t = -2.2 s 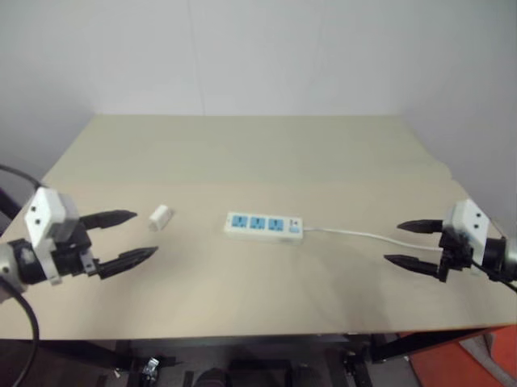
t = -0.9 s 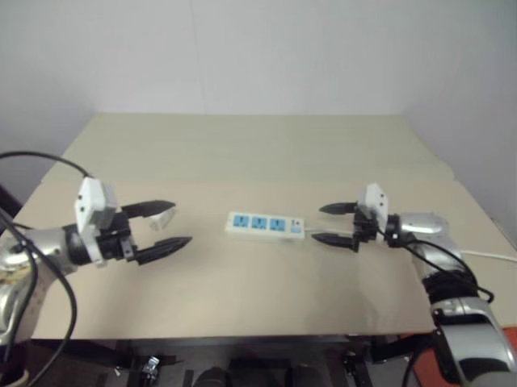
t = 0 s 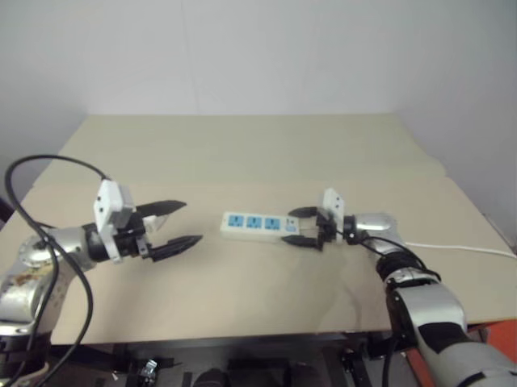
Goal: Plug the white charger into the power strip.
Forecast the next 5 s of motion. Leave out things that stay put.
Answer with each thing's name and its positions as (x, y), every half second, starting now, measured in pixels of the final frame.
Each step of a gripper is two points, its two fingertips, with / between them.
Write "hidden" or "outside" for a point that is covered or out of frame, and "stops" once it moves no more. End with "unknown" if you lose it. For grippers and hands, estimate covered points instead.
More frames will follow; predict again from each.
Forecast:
white power strip with blue sockets: (259, 227) (258, 227) (258, 227) (258, 225) (258, 229) (257, 242) (255, 250) (254, 248) (254, 245) stops
left gripper: (187, 203)/(203, 236) (187, 203)/(204, 236) (188, 202)/(204, 235) (190, 200)/(206, 233) (191, 198)/(207, 230) (179, 188)/(199, 217) (151, 181)/(180, 201) (134, 197)/(169, 210) (139, 209)/(168, 220) (149, 210)/(170, 220) (158, 210)/(179, 219)
right gripper: (288, 213)/(280, 238) (287, 215)/(278, 239) (286, 218)/(278, 243) (288, 222)/(279, 245) (290, 226)/(281, 249) (292, 235)/(285, 262) (291, 239)/(285, 268) (289, 237)/(282, 266) stops

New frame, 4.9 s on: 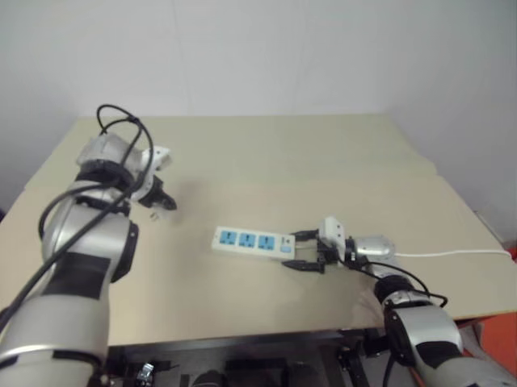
white charger: (160, 207) (177, 259) (179, 258) (181, 258) (181, 258) (181, 258) (189, 252) (210, 235) (230, 219) (249, 226) (260, 233)
white power strip with blue sockets: (254, 244) (257, 242) (257, 242) (257, 242) (257, 242) (257, 242) (257, 244) (256, 248) (256, 252) stops
left gripper: (155, 200)/(176, 209) (171, 250)/(191, 259) (173, 242)/(199, 255) (174, 233)/(208, 251) (170, 235)/(204, 252) (174, 243)/(200, 256) (187, 241)/(204, 251) (211, 223)/(223, 233) (235, 204)/(241, 214) (256, 210)/(258, 221) (267, 219)/(268, 231)

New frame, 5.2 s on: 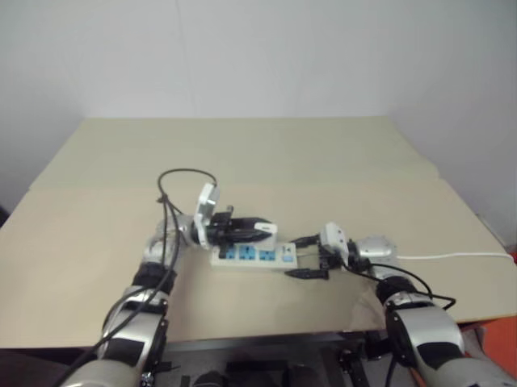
white charger: (265, 236) (267, 241) (267, 247) (269, 247) (269, 248) stops
left gripper: (271, 223)/(272, 235) (273, 228)/(274, 240) (274, 234)/(275, 245) (275, 234)/(276, 244) (275, 236)/(277, 247) (275, 237)/(277, 248) (274, 239)/(276, 250) (272, 239)/(274, 252) (268, 235)/(270, 256) (263, 231)/(266, 259) (254, 225)/(256, 256)

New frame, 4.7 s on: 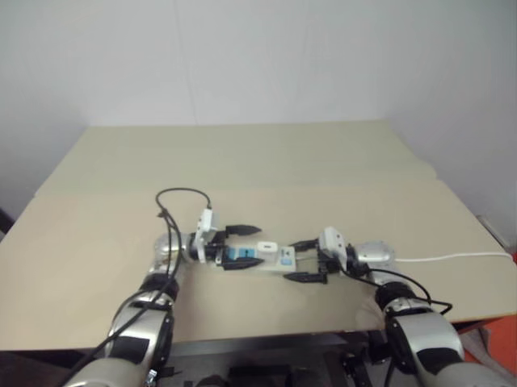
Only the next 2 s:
left gripper: (262, 230)/(265, 260) (248, 222)/(249, 252) (215, 207)/(216, 239) (123, 214)/(128, 248) (95, 214)/(103, 249)
right gripper: (287, 245)/(283, 276) (285, 245)/(282, 278) (293, 244)/(292, 277) (369, 210)/(369, 244) (396, 223)/(400, 261)

